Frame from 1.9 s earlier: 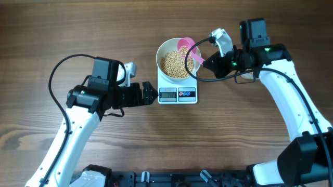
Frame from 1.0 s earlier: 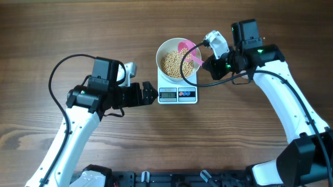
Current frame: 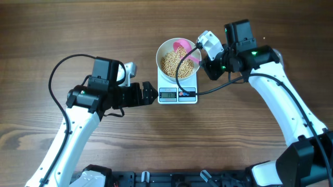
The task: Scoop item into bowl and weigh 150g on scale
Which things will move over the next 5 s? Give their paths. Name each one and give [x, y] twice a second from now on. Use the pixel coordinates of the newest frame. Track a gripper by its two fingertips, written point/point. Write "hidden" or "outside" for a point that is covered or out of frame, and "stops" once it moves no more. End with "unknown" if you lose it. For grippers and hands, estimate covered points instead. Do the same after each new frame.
pink plastic scoop: [186, 51] [187, 51] [188, 49] [192, 45] [217, 47] [247, 51] [278, 55] [275, 55] [273, 55] [269, 56] [268, 64]
right gripper: [199, 64]/[201, 61] [200, 64]/[201, 61] [200, 63]/[202, 60] [203, 60]/[204, 58] [226, 63]/[228, 61] [254, 68]/[257, 65] [283, 72]/[286, 70] [277, 69]/[280, 67] [271, 65]/[274, 64] [266, 62]/[269, 61] [274, 72]/[275, 70]

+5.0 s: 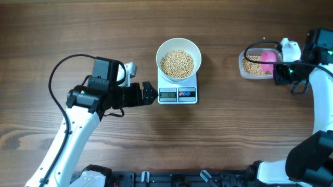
pink plastic scoop: [268, 64] [264, 70] stops
right gripper: [274, 72]/[275, 70] [263, 68]/[268, 60] [271, 82]/[274, 62] [275, 96]/[276, 68] [272, 108]/[274, 83] [271, 112]/[275, 86] [268, 111]/[272, 85] [256, 109]/[265, 83] [253, 103]/[272, 87] [249, 97]/[279, 92] [248, 94]/[282, 94]

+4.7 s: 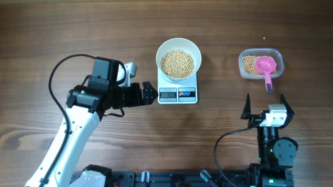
left gripper: [158, 94]/[158, 95] [158, 94]/[158, 95] [158, 94]/[158, 95] [156, 94]/[156, 96] [152, 96]/[152, 98] [111, 92]/[138, 104] [100, 92]/[129, 100] [97, 93]/[125, 99] [94, 97]/[122, 100] [86, 98]/[116, 98] [84, 98]/[114, 98]

